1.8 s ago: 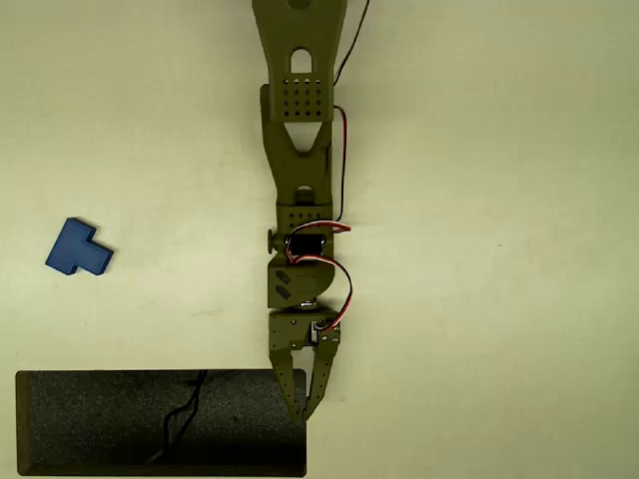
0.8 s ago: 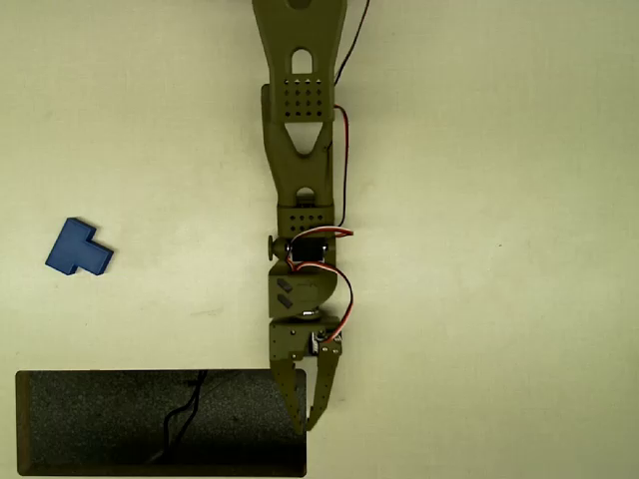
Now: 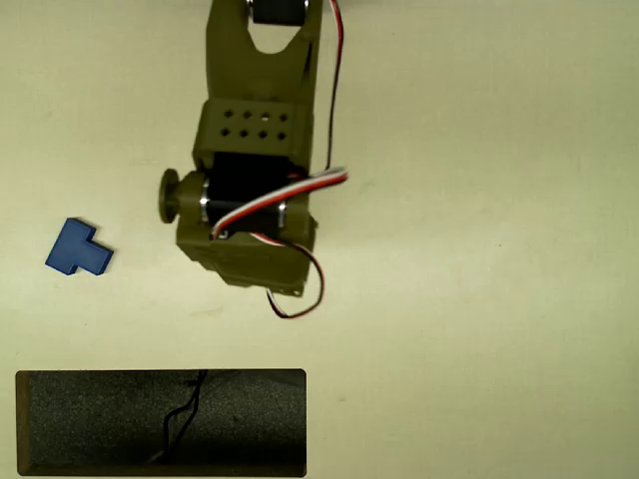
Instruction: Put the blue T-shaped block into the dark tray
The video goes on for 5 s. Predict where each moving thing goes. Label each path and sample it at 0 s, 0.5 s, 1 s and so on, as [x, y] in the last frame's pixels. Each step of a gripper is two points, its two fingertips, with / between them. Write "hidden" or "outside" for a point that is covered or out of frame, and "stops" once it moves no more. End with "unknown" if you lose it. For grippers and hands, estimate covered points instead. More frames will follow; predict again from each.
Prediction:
blue T-shaped block: [79, 247] [79, 247] [79, 247] [109, 286] [137, 326] [143, 336] [143, 336] [160, 349] [190, 363] [254, 370] hidden
olive green gripper: [249, 273]/[260, 274] [62, 177]/[70, 180] [52, 200]/[60, 203] [83, 253]/[92, 255] [115, 284]/[124, 286] [40, 268]/[50, 269] [61, 316]/[71, 316] [97, 342]/[107, 342] [134, 360]/[144, 360] [199, 386]/[208, 386] [231, 405]/[240, 404]

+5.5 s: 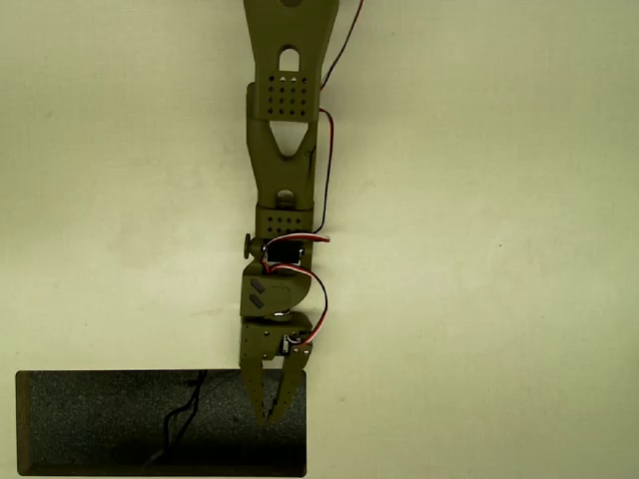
olive green gripper: [264, 423]/[273, 422] [274, 423]/[283, 422] [281, 421]/[289, 420] stops

